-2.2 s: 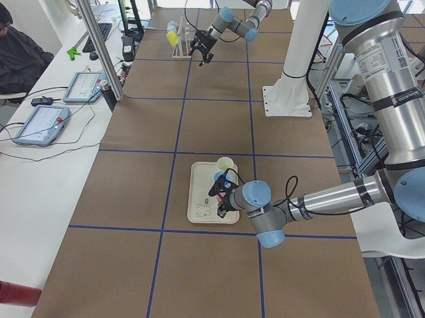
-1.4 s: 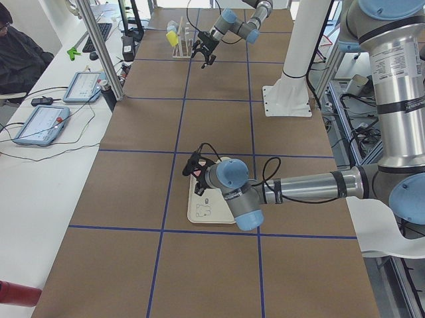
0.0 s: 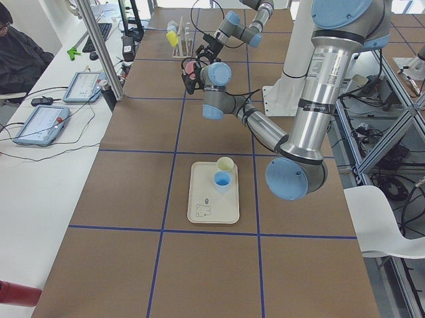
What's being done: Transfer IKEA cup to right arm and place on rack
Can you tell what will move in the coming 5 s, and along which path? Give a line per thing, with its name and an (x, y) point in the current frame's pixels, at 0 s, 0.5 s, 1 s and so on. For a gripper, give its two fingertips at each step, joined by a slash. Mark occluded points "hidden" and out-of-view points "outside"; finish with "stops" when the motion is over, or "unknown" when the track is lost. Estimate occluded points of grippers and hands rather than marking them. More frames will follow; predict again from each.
pink cup: (191, 68) (200, 63) (205, 63) (210, 64) (213, 65) (214, 66) stops
robot's left gripper: (196, 79)/(196, 79) (203, 72)/(203, 71) (210, 70)/(209, 69) (213, 74)/(213, 73) (217, 75)/(217, 75) (218, 77)/(218, 76) stops
robot's right gripper: (207, 71)/(197, 63) (216, 75)/(204, 68) (225, 77)/(212, 71) (226, 76)/(213, 70) (226, 75)/(212, 69) (226, 75)/(213, 69) (227, 75)/(213, 70) stops

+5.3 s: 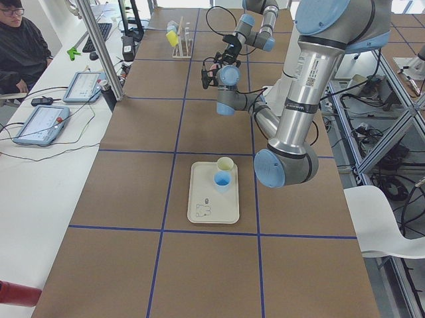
pink cup: (215, 69) (215, 68) (211, 69) (206, 65) (196, 47) (187, 28) (183, 18) (185, 19) (186, 20) (187, 25) (188, 27)
robot's left gripper: (218, 79)/(217, 78) (218, 82)/(218, 73) (215, 93)/(215, 76) (210, 115)/(213, 98) stops
robot's right gripper: (227, 76)/(216, 71) (226, 76)/(216, 72) (223, 75)/(214, 71) (208, 72)/(200, 66) (190, 53)/(183, 46) (186, 23)/(178, 18) (189, 9)/(181, 6) (191, 9)/(183, 7) (192, 14)/(184, 12) (193, 17)/(185, 16) (194, 19)/(186, 18)

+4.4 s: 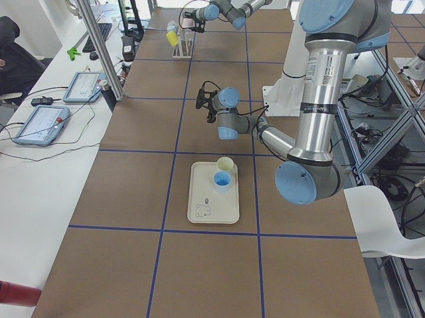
robot's left gripper: (208, 117)/(212, 100) (209, 117)/(212, 100) (209, 117)/(212, 100) (209, 116)/(212, 100) (209, 118)/(213, 102) (205, 137)/(211, 121) (207, 167)/(215, 151) (208, 185)/(216, 169) (209, 194)/(217, 178) (212, 193)/(220, 177) (214, 188)/(216, 184)
robot's right gripper: (193, 17)/(185, 16) (194, 19)/(186, 18) (194, 22)/(186, 21) (195, 24)/(185, 23) (191, 28)/(180, 24) (197, 44)/(186, 35) (202, 59)/(193, 48) (208, 63)/(198, 53) (210, 65)/(201, 55) stops

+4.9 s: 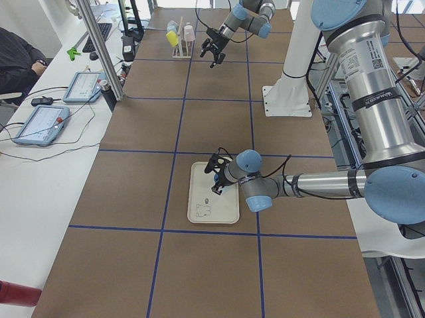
blue cup: (221, 181) (215, 180) (204, 160) (194, 133) (198, 95) (205, 79) (213, 66) (217, 68) (217, 70) stops
robot's left gripper: (214, 188)/(217, 181) (214, 188)/(214, 187) (199, 185)/(199, 184) (191, 146)/(191, 146) (197, 101)/(197, 100) (206, 79)/(207, 79) (212, 75)/(212, 74) (217, 77)/(217, 77) stops
robot's right gripper: (211, 67)/(202, 57) (212, 68)/(202, 58) (212, 69)/(203, 59) (211, 72)/(202, 62) (213, 79)/(203, 70) (224, 80)/(212, 72) (229, 79)/(216, 73) stops

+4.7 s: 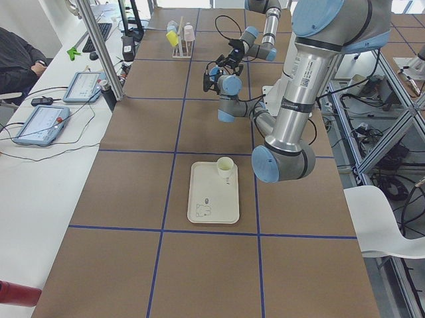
blue cup: (216, 73) (217, 72) (218, 72) (218, 72) (219, 71) (219, 71) (217, 71) (215, 70) (207, 70) (192, 68) (189, 49)
robot's left gripper: (217, 81)/(217, 80) (218, 80)/(218, 80) (219, 80)/(219, 79) (219, 80)/(219, 79) (219, 80)/(219, 79) (219, 80)/(219, 79) (217, 85)/(218, 73) (212, 100)/(214, 84) (213, 111)/(216, 93) stops
robot's right gripper: (230, 78)/(217, 71) (230, 78)/(216, 71) (230, 78)/(216, 71) (229, 78)/(216, 71) (228, 78)/(217, 72) (227, 78)/(218, 73) (227, 78)/(217, 73) (223, 77)/(213, 71) (209, 77)/(201, 71) (192, 65)/(186, 57) (191, 38)/(184, 31)

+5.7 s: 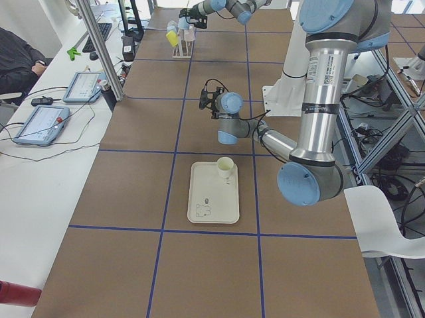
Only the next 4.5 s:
blue cup: (184, 23) (185, 24) (186, 26) (187, 27) (187, 29) (188, 31) (188, 33) (188, 34) (188, 36) (187, 38)
robot's right gripper: (188, 19)/(181, 16) (190, 16)/(182, 16) (190, 18)/(182, 18) (191, 21)/(183, 20) (192, 23)/(184, 22) (192, 24)/(185, 24) stops

